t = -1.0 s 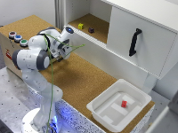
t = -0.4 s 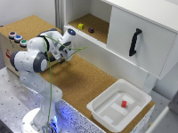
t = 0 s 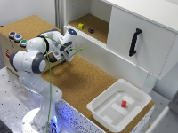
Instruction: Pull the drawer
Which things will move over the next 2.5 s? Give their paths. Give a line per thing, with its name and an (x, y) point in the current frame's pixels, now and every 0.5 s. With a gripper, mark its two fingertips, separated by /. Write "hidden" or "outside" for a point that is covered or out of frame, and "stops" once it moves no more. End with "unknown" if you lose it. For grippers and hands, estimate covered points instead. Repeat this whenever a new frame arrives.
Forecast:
wooden drawer with black handle: (48, 55) (52, 58) (53, 59) stops
gripper: (64, 57)/(62, 55) (69, 60)/(68, 58) (71, 61)/(69, 59) (77, 61)/(71, 57) (78, 58)/(71, 54) (76, 52)/(68, 48)

